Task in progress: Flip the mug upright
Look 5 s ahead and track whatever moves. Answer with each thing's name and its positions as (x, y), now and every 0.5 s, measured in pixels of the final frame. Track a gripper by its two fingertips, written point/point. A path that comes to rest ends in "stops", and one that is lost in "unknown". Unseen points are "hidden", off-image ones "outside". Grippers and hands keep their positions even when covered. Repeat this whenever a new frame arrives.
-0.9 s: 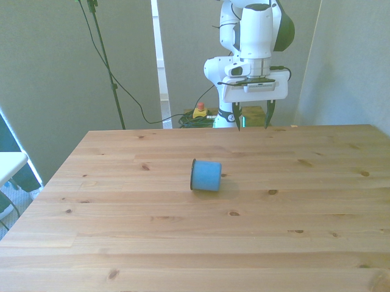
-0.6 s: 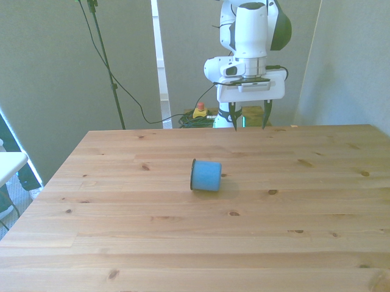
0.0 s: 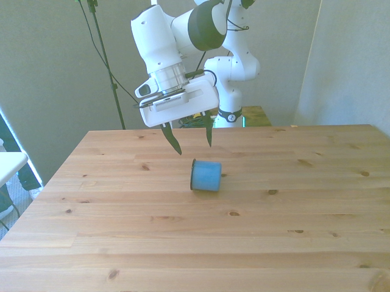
blue enamel mug: (206, 175) (206, 175) (206, 175) (206, 175) (206, 175) (209, 175) (212, 174) (215, 174) (215, 168) (213, 161) (211, 162)
gripper: (188, 144)/(216, 138) (176, 158)/(202, 148) (190, 175)/(213, 161) (207, 175)/(228, 158) (207, 169)/(226, 152) (205, 168)/(222, 150) (205, 168)/(220, 150) (209, 165)/(217, 154) (215, 161)/(216, 158) (217, 143)/(217, 143) (231, 132)/(231, 132)

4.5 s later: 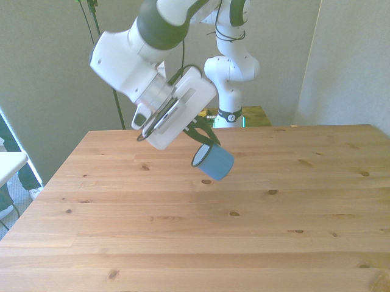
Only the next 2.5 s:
blue enamel mug: (213, 161) (211, 162) (208, 164) (205, 165) (203, 166) (200, 167)
gripper: (217, 143)/(217, 143) (231, 132)/(231, 132) (219, 146)/(219, 146) (218, 155)/(218, 155) (216, 155)/(216, 155) (210, 139)/(224, 140)

